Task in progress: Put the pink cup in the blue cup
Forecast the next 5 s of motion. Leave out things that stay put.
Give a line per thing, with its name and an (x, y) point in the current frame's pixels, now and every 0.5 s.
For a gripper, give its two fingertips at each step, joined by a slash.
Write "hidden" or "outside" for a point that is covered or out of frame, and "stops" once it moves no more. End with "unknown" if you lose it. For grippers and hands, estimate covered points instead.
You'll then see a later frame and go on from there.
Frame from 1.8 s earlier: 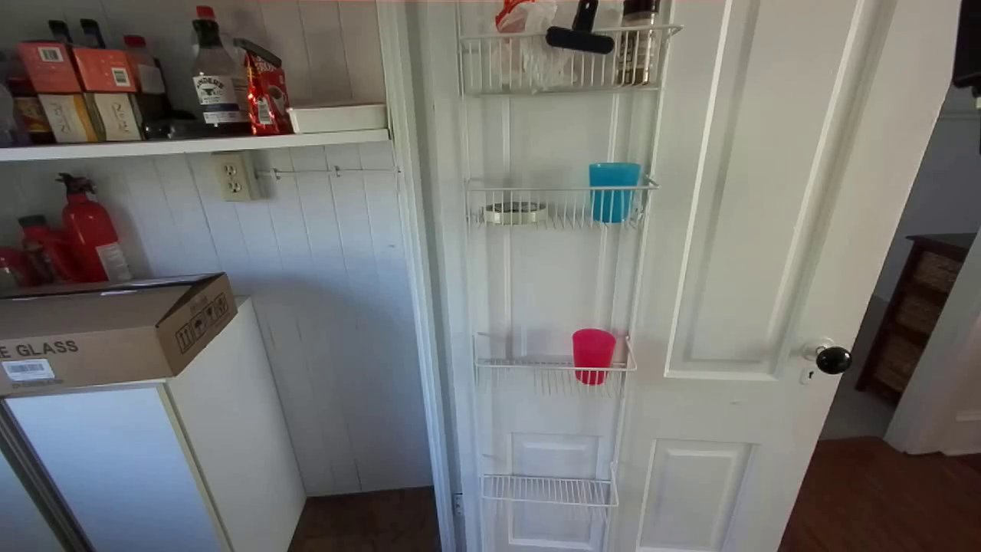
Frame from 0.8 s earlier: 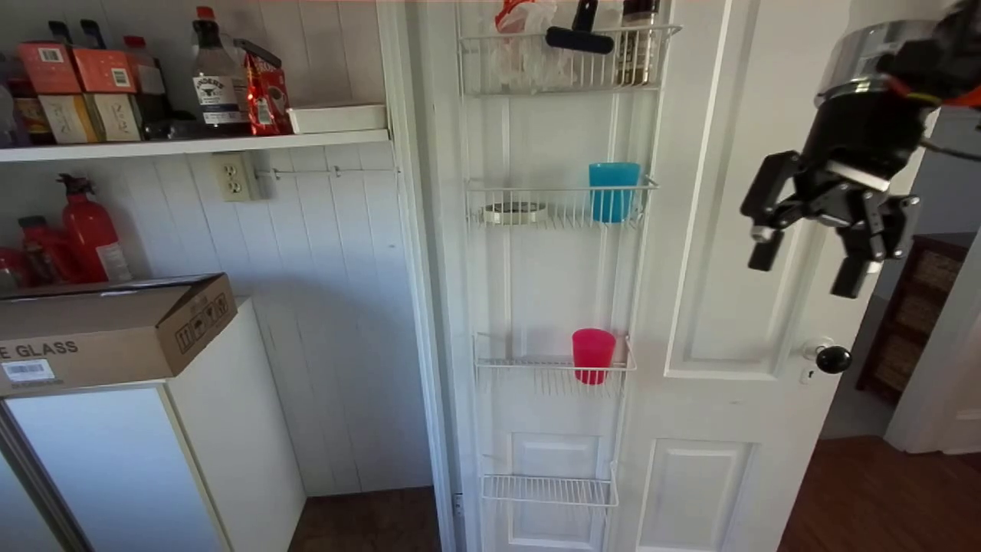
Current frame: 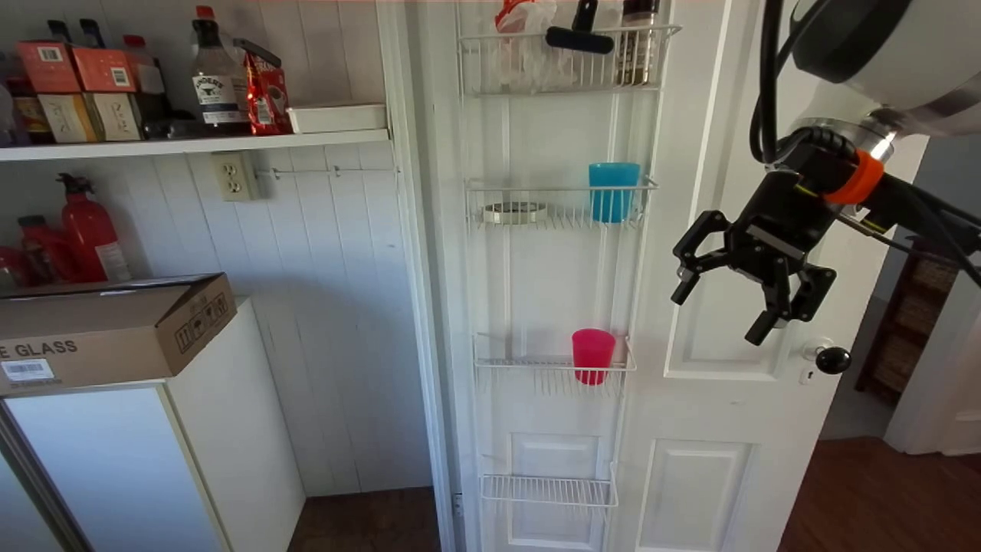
gripper: (749, 341)/(679, 306) (737, 338)/(672, 302) (704, 348)/(648, 315) (671, 351)/(624, 318) (653, 348)/(612, 318) (644, 350)/(605, 323) (637, 352)/(599, 327) (631, 349)/(596, 325) (623, 347)/(599, 330) (631, 350)/(596, 323) (626, 355)/(601, 336)

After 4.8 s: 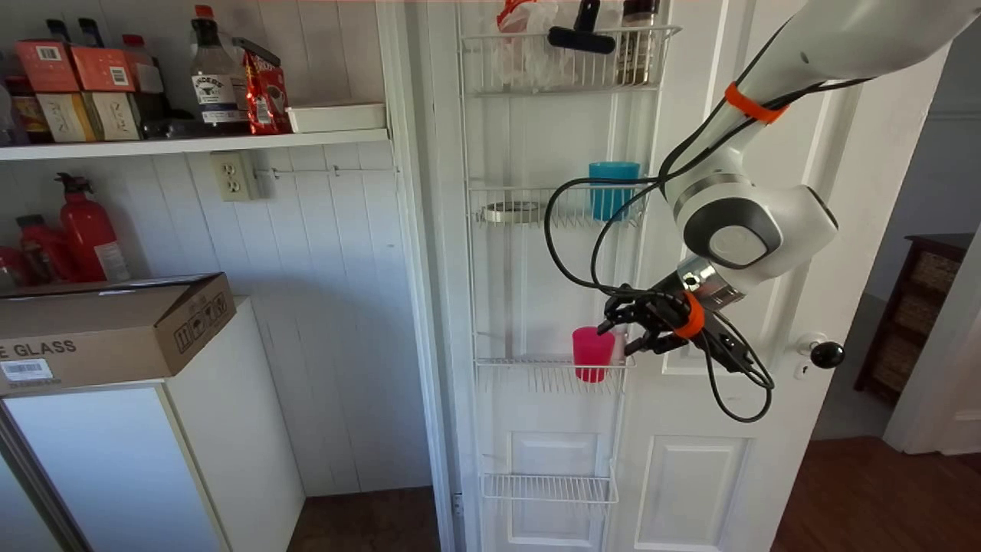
pink cup: (592, 354) (592, 354) (592, 353) (595, 344) (605, 328) (635, 319) (678, 305) (722, 285) (739, 261) (736, 230) (723, 186)
gripper: (625, 352)/(600, 333) (627, 356)/(594, 331) (621, 359)/(604, 347) (616, 352)/(614, 351) (623, 339)/(621, 338) (649, 327)/(648, 325) (704, 318)/(702, 317) (750, 284)/(747, 283) (762, 268)/(760, 266) (759, 230)/(757, 229) (760, 172)/(758, 171)

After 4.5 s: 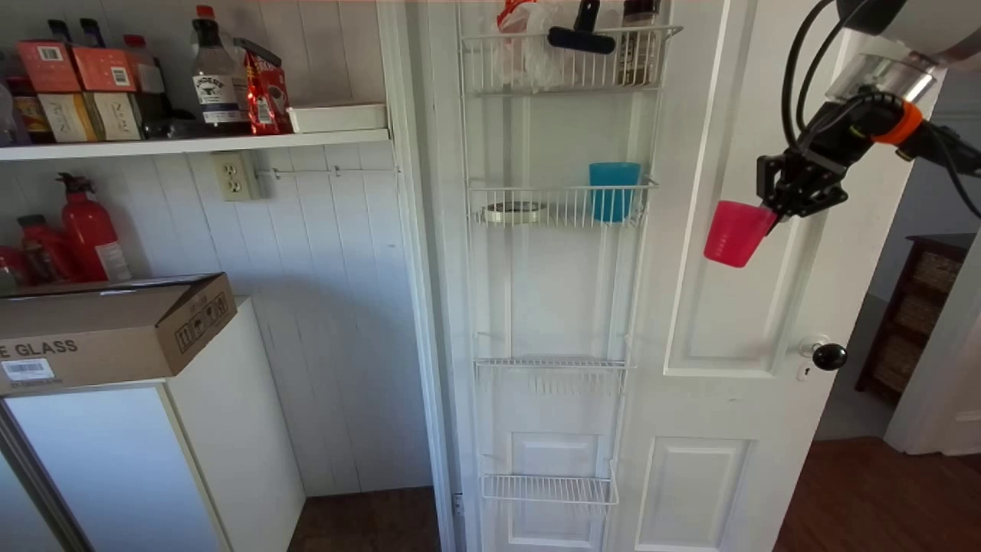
pink cup: (737, 233) (724, 189) (710, 146) (693, 118) (671, 122) (649, 126) (635, 130) (629, 142) (607, 176) stops
gripper: (760, 234)/(757, 233) (760, 175)/(758, 174) (747, 135)/(745, 133) (712, 125)/(711, 124) (689, 137)/(688, 135) (669, 140)/(667, 138) (655, 144)/(653, 142) (653, 151)/(651, 149) (665, 157)/(653, 148) (684, 158)/(652, 132) (734, 147)/(691, 121)

